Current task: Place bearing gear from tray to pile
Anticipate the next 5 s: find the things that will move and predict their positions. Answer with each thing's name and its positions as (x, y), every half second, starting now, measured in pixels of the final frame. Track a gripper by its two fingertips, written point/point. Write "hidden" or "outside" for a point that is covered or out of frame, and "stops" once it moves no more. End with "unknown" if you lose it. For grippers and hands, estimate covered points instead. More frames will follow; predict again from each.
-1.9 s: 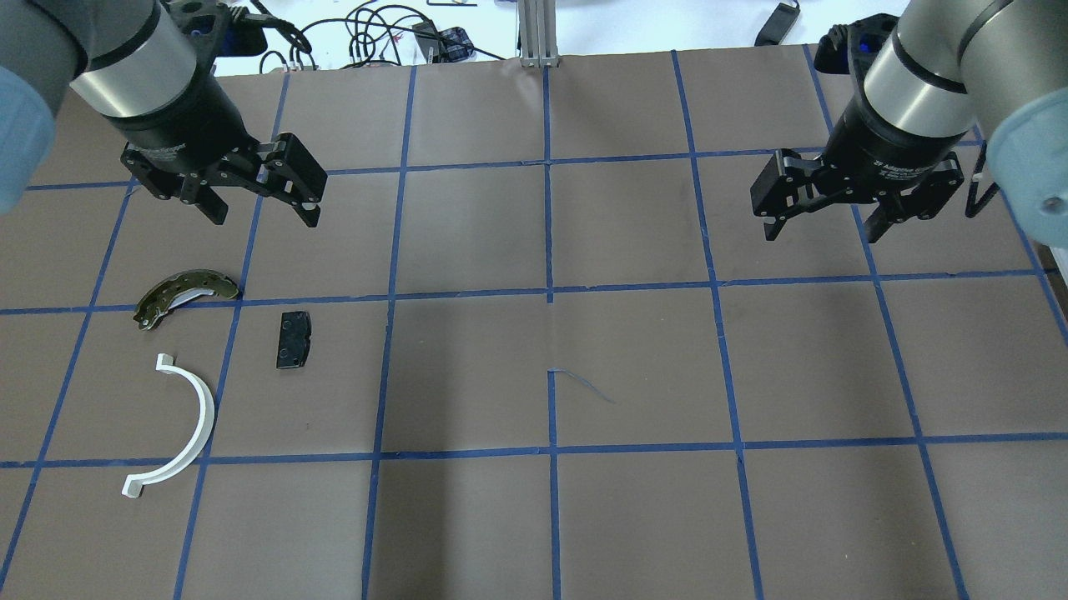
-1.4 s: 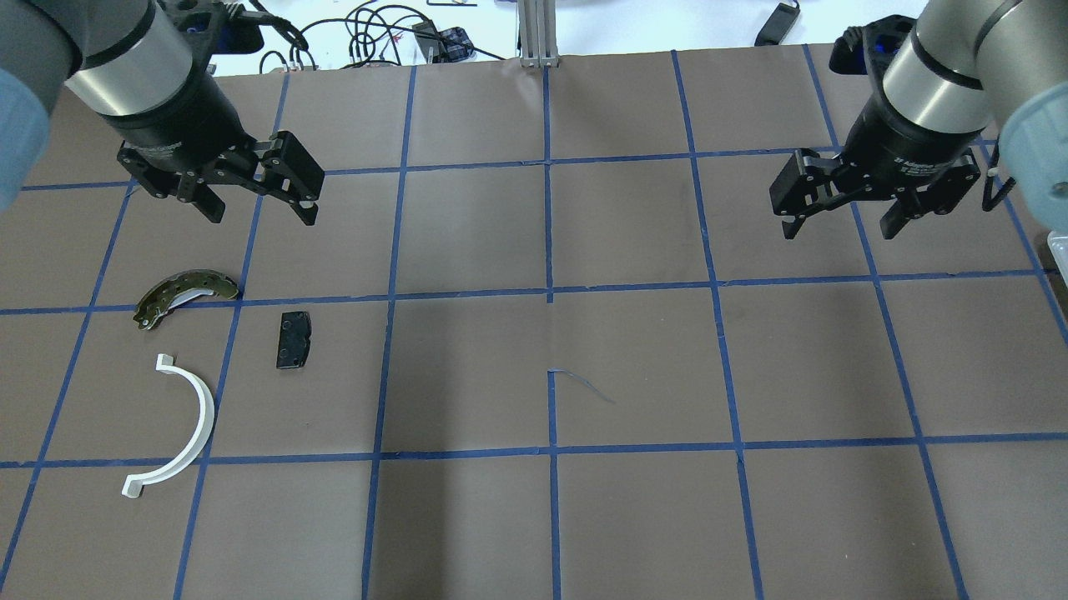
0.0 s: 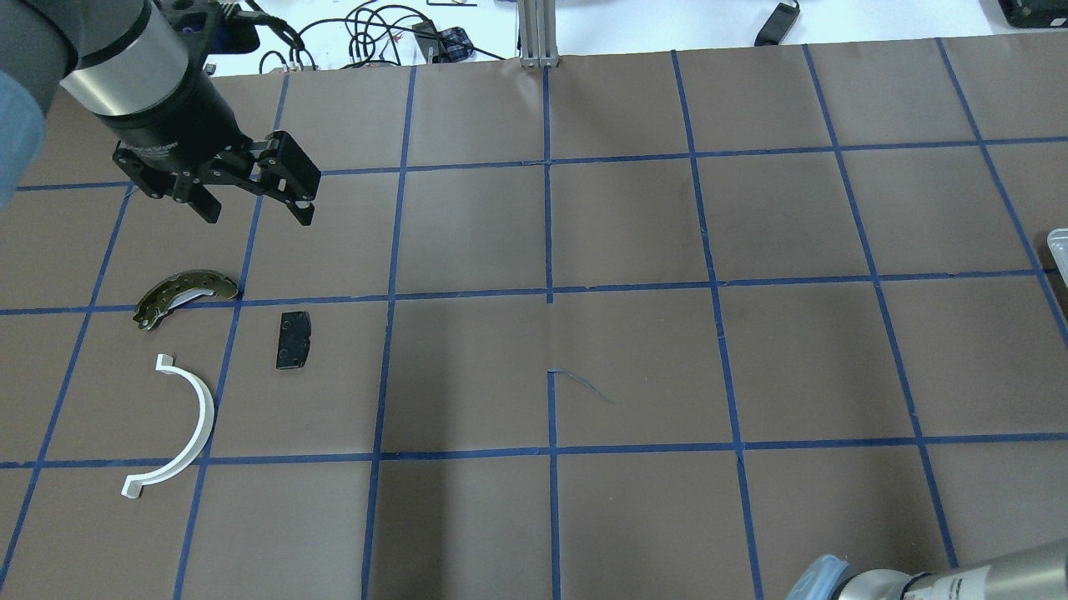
robot's right gripper: outside outside outside outside outside outside outside outside (1045, 223)/(1051, 219) (899, 212)/(907, 208) (741, 232)/(749, 229)

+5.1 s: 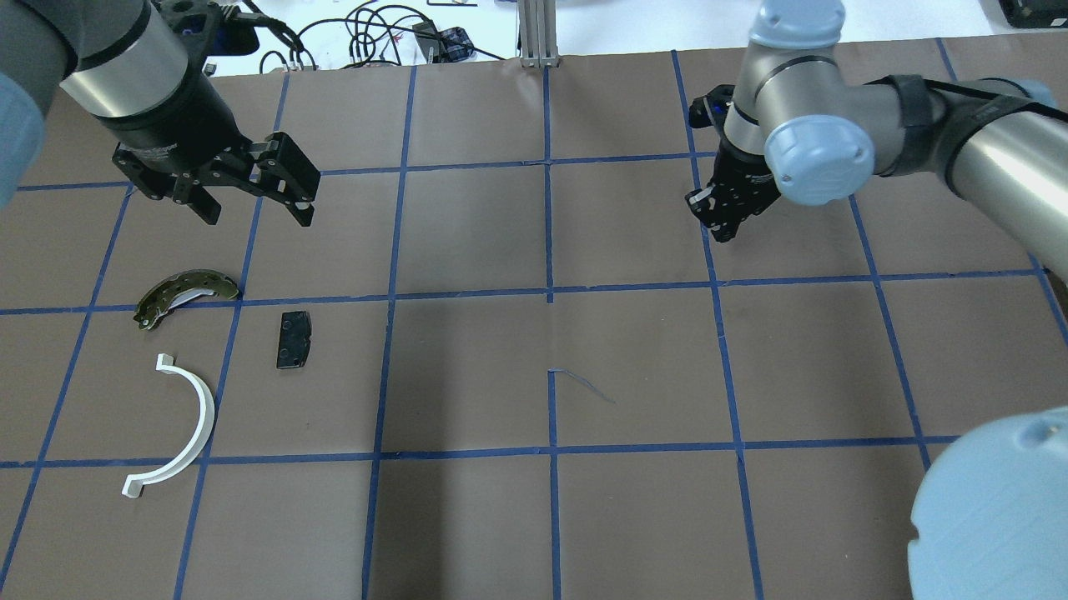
small black bearing gear: (723, 235) (604, 272) (547, 304) (524, 318) stops
robot's left gripper: (222, 218)/(307, 219) (223, 218)/(308, 219) (224, 217)/(309, 218) (223, 217)/(308, 218) (229, 225)/(313, 225) (284, 256)/(359, 257) (390, 305)/(454, 304) (448, 321)/(507, 317) (478, 310)/(535, 306) (483, 313)/(540, 309) (494, 318)/(537, 316)
robot's right gripper: (720, 236)/(729, 233) (603, 271)/(612, 269) (546, 306)/(554, 304) (528, 321)/(556, 316) (545, 281)/(601, 273) (671, 230)/(734, 221) (846, 217)/(908, 205) (1017, 248)/outside outside outside outside

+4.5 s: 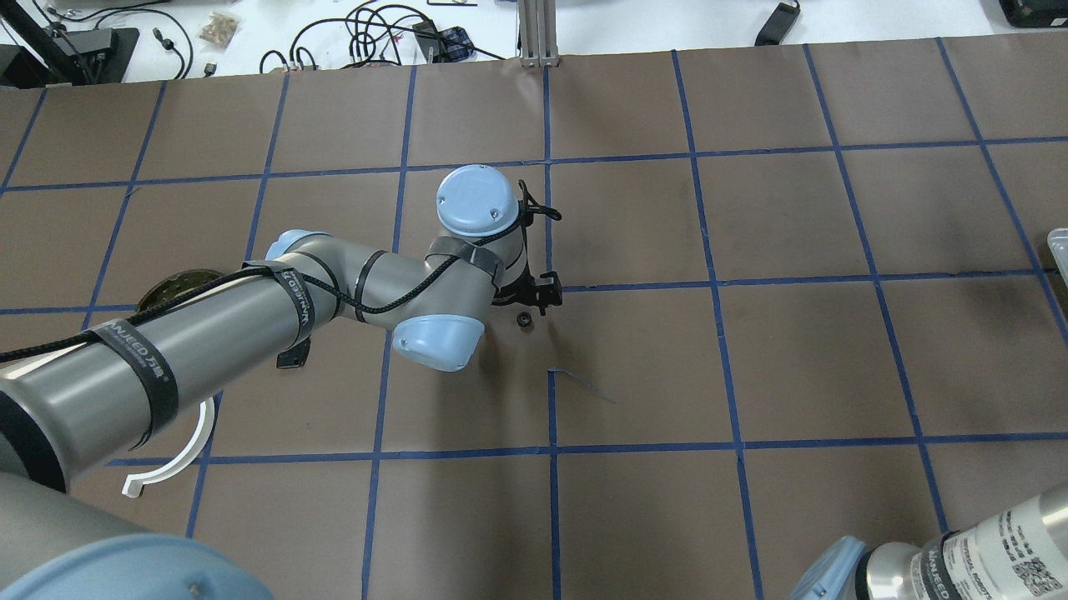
small black bearing gear: (524, 318) (524, 318) (524, 318) (486, 312) (415, 301) (341, 293) (252, 329) (254, 344) (254, 356) stops
small black bearing gear: hidden hidden hidden hidden hidden hidden hidden hidden (799, 217) (666, 243) (555, 283)
robot's left gripper: (483, 313)/(540, 310) (495, 319)/(536, 317) (513, 323)/(531, 322) (512, 313)/(527, 313) (458, 292)/(474, 292) (337, 293)/(353, 294) (237, 337)/(253, 338) (249, 357)/(264, 358) (249, 356)/(263, 357) (244, 359)/(259, 360) (230, 355)/(267, 356)
robot's right gripper: outside outside outside outside outside outside outside (940, 215)/(954, 208) (791, 216)/(808, 213) (663, 245)/(679, 244) (549, 286)/(564, 286)

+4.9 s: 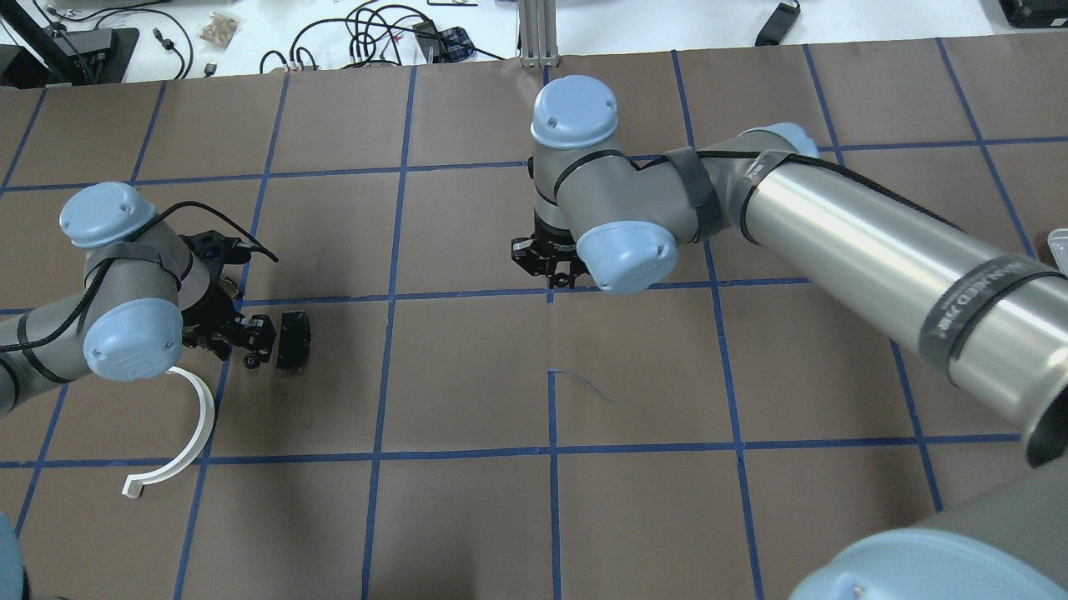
small black bearing gear: (561, 280) (521, 304) (516, 313) stops
robot's left gripper: (232, 356)/(266, 357) (208, 322)/(267, 326) (195, 267)/(264, 271) (240, 221)/(323, 230) (273, 224)/(360, 231) (287, 241)/(374, 240) (378, 251)/(454, 252) (461, 285)/(527, 287) (481, 304)/(541, 306) (487, 309)/(543, 310) (507, 311)/(523, 312)
robot's right gripper: (560, 281)/(575, 281) (517, 305)/(533, 305) (500, 303)/(549, 303) (551, 258)/(613, 258) (658, 231)/(729, 229) (735, 222)/(818, 220) (754, 222)/(841, 218) stops

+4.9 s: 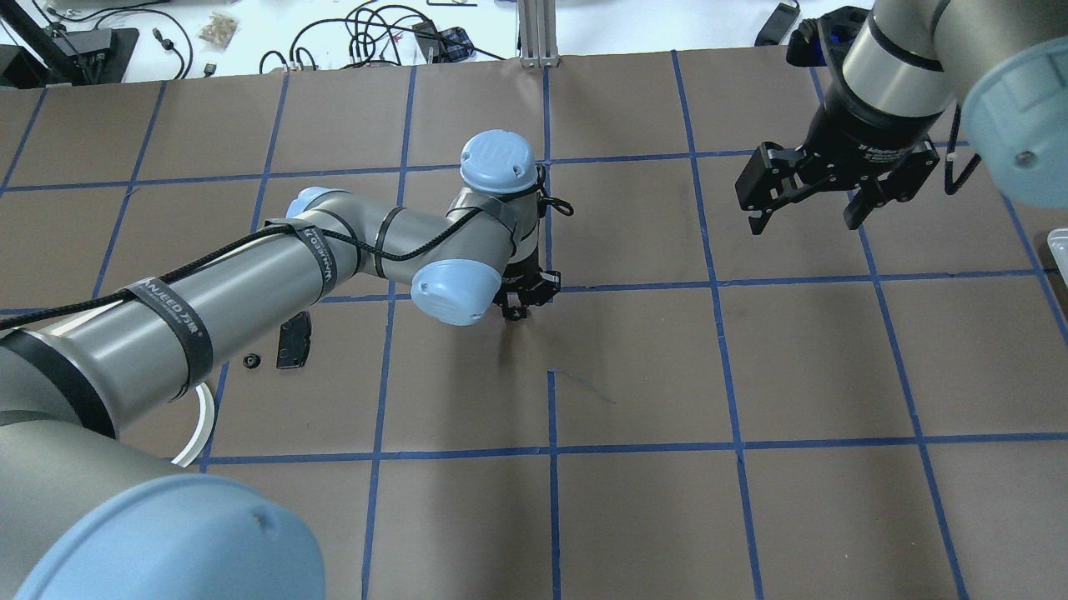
small black bearing gear: (516, 313) (493, 288) (396, 257) (322, 299) (249, 340) (228, 366) (236, 381) (240, 392) stops
robot's left gripper: (506, 312)/(525, 312) (497, 287)/(512, 286) (384, 252)/(400, 252) (258, 286)/(273, 287) (214, 348)/(229, 350) (222, 364)/(237, 365) (233, 381)/(248, 382) (224, 378)/(255, 381) (196, 342)/(255, 346) (207, 260)/(277, 262) (247, 206)/(331, 202)

